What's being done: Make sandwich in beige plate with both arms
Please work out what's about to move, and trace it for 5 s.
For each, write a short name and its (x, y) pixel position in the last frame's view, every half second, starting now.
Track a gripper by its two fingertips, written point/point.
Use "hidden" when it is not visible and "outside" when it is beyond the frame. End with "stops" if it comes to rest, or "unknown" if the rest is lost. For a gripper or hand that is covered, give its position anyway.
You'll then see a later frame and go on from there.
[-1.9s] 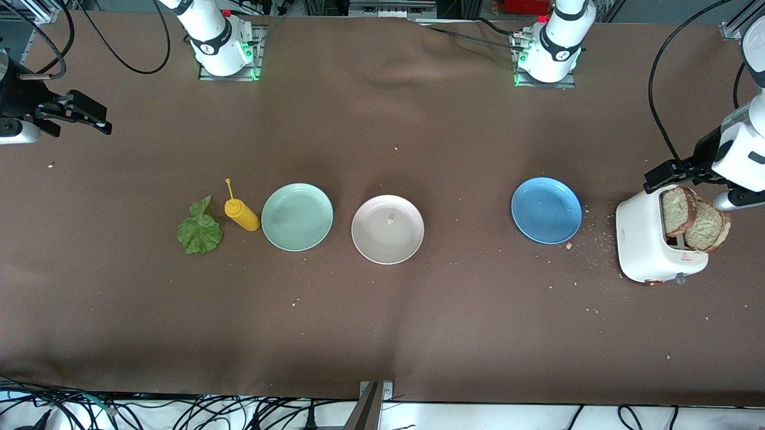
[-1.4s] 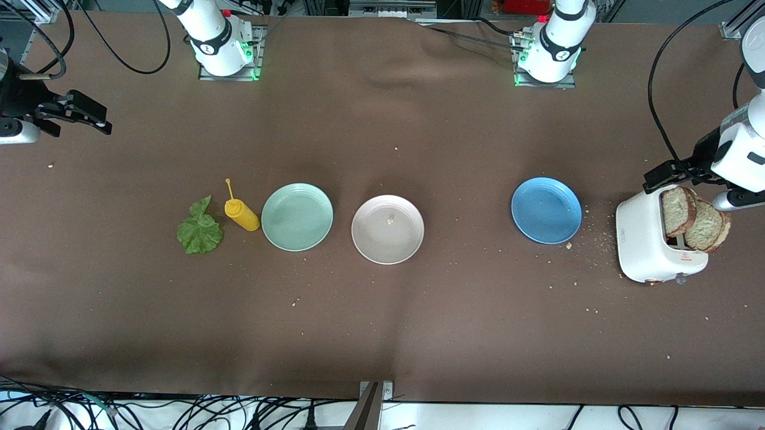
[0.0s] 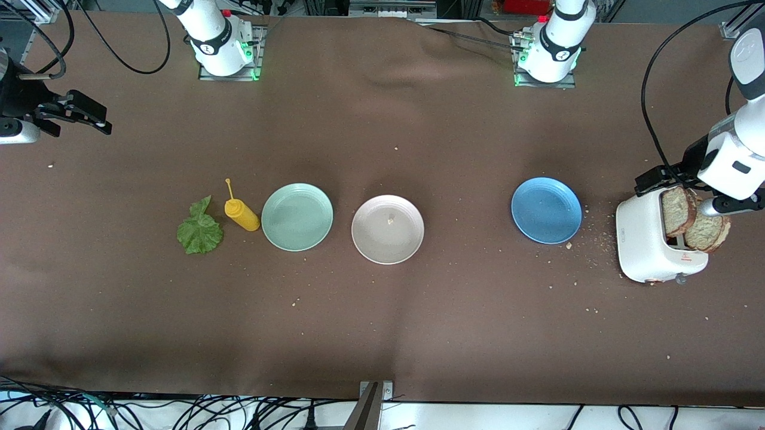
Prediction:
robot's left gripper: (637, 192)/(680, 184) (637, 192)/(680, 184) (637, 192)/(680, 184) (637, 192)/(680, 184) (637, 192)/(680, 185) (635, 192)/(679, 185) (635, 191)/(678, 185) (635, 191)/(678, 184) (638, 199)/(680, 193) (663, 209)/(705, 209) (664, 217)/(704, 218)
robot's right gripper: (60, 132)/(107, 130) (60, 132)/(107, 130) (60, 132)/(107, 130) (60, 132)/(107, 130) (60, 132)/(107, 130) (61, 131)/(108, 129) (62, 129)/(109, 128) (62, 129)/(109, 127) (63, 128)/(110, 126) (72, 115)/(117, 114) (82, 128)/(125, 123)

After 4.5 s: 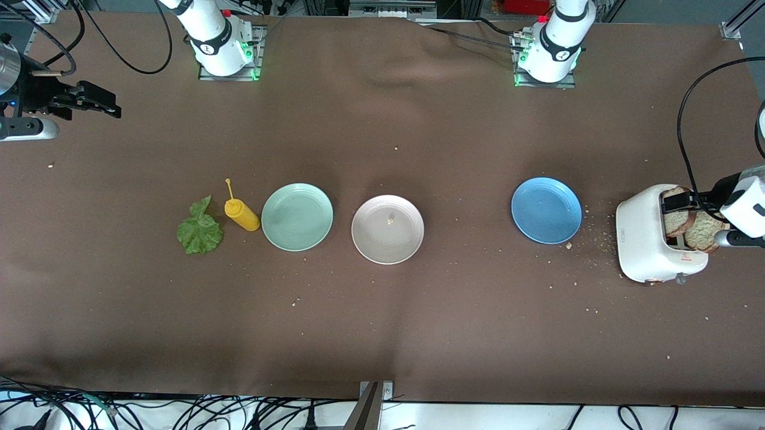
bread slice: (678, 211) (678, 211) (678, 211) (667, 211) (620, 211) (573, 211) (519, 214) (458, 220) (396, 225) (379, 227) (381, 226)
robot's left gripper: (663, 209)/(705, 209) (664, 217)/(704, 219) (668, 218)/(689, 218) (686, 216)/(690, 217) (701, 216)/(705, 217) (631, 215)/(634, 216) (500, 211)/(502, 212) (427, 226)/(429, 226) (393, 231)/(395, 231) stops
robot's right gripper: (73, 115)/(118, 114) (82, 129)/(125, 124) (102, 162)/(137, 145) (146, 194)/(162, 166) (176, 216)/(182, 182) (198, 220)/(200, 187) (225, 225)/(225, 193) (235, 227)/(234, 195) (241, 230)/(240, 198) (249, 220)/(248, 206) (248, 215)/(248, 211)

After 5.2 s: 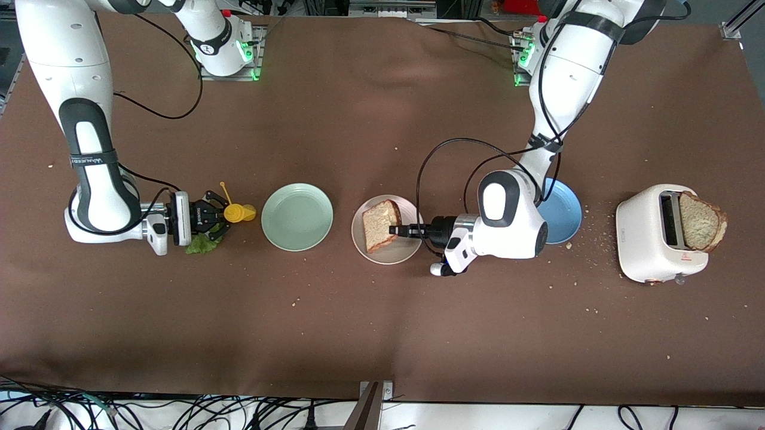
yellow mustard bottle: (239, 213) (227, 208) (227, 210) (267, 204) (310, 198) (315, 194) (311, 196) (320, 197) (314, 199) (296, 202) (274, 208)
robot's left gripper: (389, 229)/(393, 229) (413, 250)/(431, 246) (491, 279)/(512, 265) (585, 271)/(609, 259) (628, 261)/(657, 250) (665, 237)/(702, 227) (670, 224)/(707, 215) (661, 226)/(697, 217) stops
robot's right gripper: (245, 215)/(244, 211) (232, 210)/(231, 207) (232, 211)/(232, 208) (271, 207)/(272, 203) (304, 207)/(306, 204) (310, 202)/(311, 199) (316, 200)/(317, 197) (318, 206)/(318, 202) (319, 206)/(319, 203) (292, 211)/(294, 208) (270, 217)/(271, 213)

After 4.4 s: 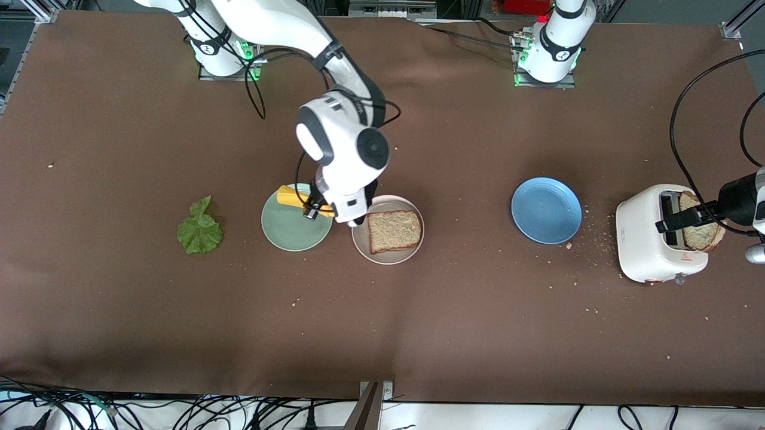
bread slice: (702, 222) (702, 222) (702, 222) (702, 222) (702, 222) (702, 222) (702, 222) (701, 222) (695, 219) (689, 217) (675, 217)
yellow mustard bottle: (301, 201) (279, 206) (257, 212) (245, 212) (239, 209) stops
robot's left gripper: (658, 227)/(694, 218) (657, 227)/(693, 218) (656, 227)/(692, 218) (664, 228)/(700, 218) (682, 228)/(722, 226) (699, 235)/(739, 236) (707, 232)/(727, 235) (714, 231)/(720, 232) (728, 219)/(732, 220) (721, 218)/(725, 218) (697, 227)/(699, 226)
robot's right gripper: (306, 207)/(308, 204) (271, 216)/(273, 213) (258, 217)/(258, 213) (244, 212)/(243, 208) (240, 209)/(238, 205) (245, 211)/(243, 205) (235, 220)/(223, 193) (188, 219)/(180, 186) (181, 241)/(188, 208) (170, 244)/(184, 215) (173, 239)/(190, 213)

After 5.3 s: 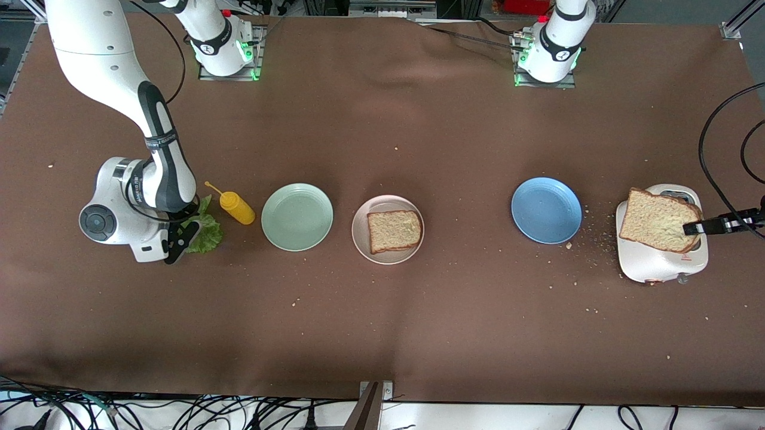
bread slice: (660, 221) (630, 222) (601, 224) (593, 225) (587, 227) (581, 230) (575, 233) (539, 234) (504, 238) (455, 244) (413, 248)
green lettuce leaf: (200, 228) (205, 224) (196, 225) (189, 219) (259, 218) (330, 216) (386, 222) (398, 228) (392, 228) stops
robot's left gripper: (684, 229)/(686, 229) (653, 231)/(655, 230) (621, 234)/(624, 233) (613, 237)/(615, 236) (608, 239)/(610, 238) (606, 240)/(608, 240) (594, 244)/(596, 243) (559, 246)/(560, 246) (524, 249)/(526, 249) (469, 261)/(470, 261) (430, 255)/(431, 255)
robot's right gripper: (177, 236)/(193, 213) (190, 224)/(192, 222) (178, 225)/(179, 224) (152, 210)/(153, 209) (206, 186)/(206, 185) (311, 188)/(312, 187) (371, 215)/(372, 214) (385, 220)/(388, 218) (364, 231)/(385, 214) (285, 213)/(313, 192) (202, 197)/(238, 180)

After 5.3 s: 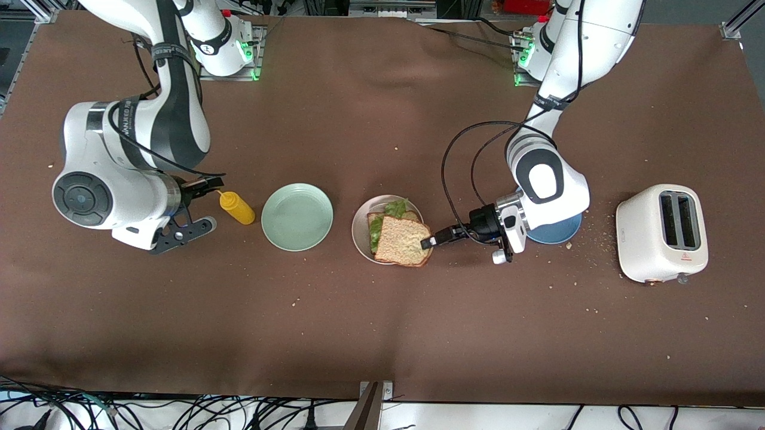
bread slice: (403, 241) (395, 236) (393, 232) stops
robot's left gripper: (421, 246)/(422, 246) (415, 237)/(416, 237) (412, 233)/(413, 233) (410, 226)/(411, 227) (410, 227)/(414, 229) (426, 235)/(435, 240) (470, 256)/(485, 254) (497, 266)/(514, 263) (508, 268)/(532, 270) (529, 275)/(551, 280) (556, 268)/(576, 263)
robot's right gripper: (177, 201)/(214, 186) (161, 189)/(199, 176) (82, 156)/(127, 151) (54, 131)/(101, 132) (45, 133)/(94, 133) (51, 136)/(99, 137) (61, 138)/(110, 137) stops

